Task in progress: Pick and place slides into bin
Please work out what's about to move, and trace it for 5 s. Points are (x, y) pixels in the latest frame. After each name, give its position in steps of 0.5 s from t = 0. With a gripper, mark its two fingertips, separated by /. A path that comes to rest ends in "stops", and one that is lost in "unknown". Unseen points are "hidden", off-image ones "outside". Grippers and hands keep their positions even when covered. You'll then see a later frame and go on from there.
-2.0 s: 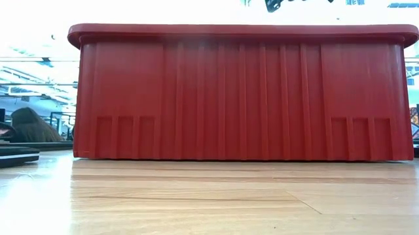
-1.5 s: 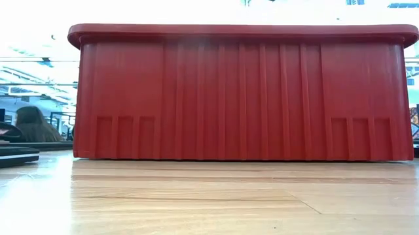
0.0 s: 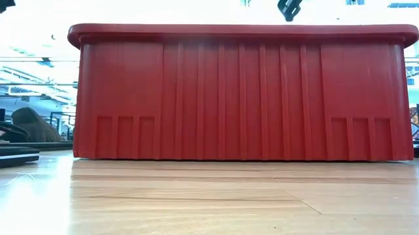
black slide sandal with white stripe: (12, 156) (12, 156) (12, 156) (15, 150) (26, 125) hidden hidden hidden hidden hidden hidden
robot's left gripper: outside outside outside outside outside outside outside (185, 12)/(185, 12) (223, 59)/(223, 59) (223, 79)/(223, 79) (225, 89)/(225, 89)
robot's right gripper: outside outside outside outside outside outside outside (256, 2)/(256, 2) stops

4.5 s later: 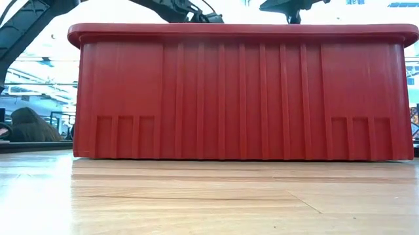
robot's left gripper: (223, 79)/(223, 79) (225, 89)/(225, 89) (228, 92)/(228, 90) (228, 93)/(234, 81) (233, 74)/(239, 59) (221, 90)/(226, 82) (222, 78)/(224, 75) outside outside outside outside
robot's right gripper: (256, 2)/(256, 3) (256, 2)/(256, 3) (256, 2)/(256, 3) (256, 2)/(256, 3) (256, 2)/(256, 2) (256, 3)/(256, 3) (256, 3)/(256, 3) (259, 7)/(259, 8) (254, 23)/(254, 23) (241, 35)/(241, 35) (240, 64)/(240, 65)

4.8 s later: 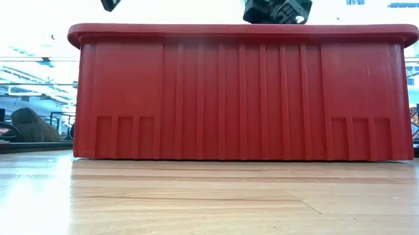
robot's right gripper: (248, 52)/(248, 52) (224, 73)/(219, 75) (226, 100)/(220, 101) (227, 106)/(227, 106) (238, 108)/(238, 108) (241, 102)/(241, 102) (244, 101)/(244, 101) (247, 100)/(241, 101) (245, 100)/(239, 100) (244, 91)/(233, 91) (223, 37)/(222, 42)

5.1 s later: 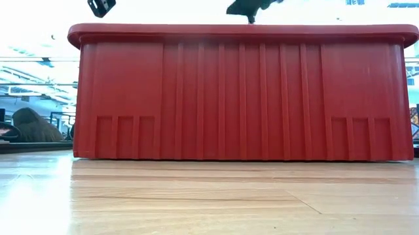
robot's right gripper: (222, 9)/(221, 15) outside outside outside outside outside outside outside stops

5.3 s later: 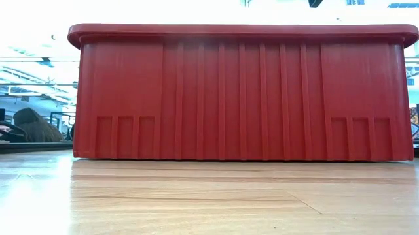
black slide sandal with white stripe: hidden hidden hidden hidden hidden hidden hidden hidden hidden (1, 157) (11, 109)

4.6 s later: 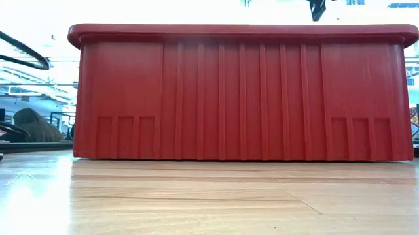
black slide sandal with white stripe: (1, 157) (13, 97) (87, 17) (135, 12) hidden hidden hidden hidden hidden hidden hidden
robot's left gripper: outside outside outside outside (184, 69)/(184, 69) (190, 97)/(190, 97) (188, 107)/(188, 107) (189, 103)/(193, 95) (185, 106)/(194, 92) (193, 78)/(195, 68) outside

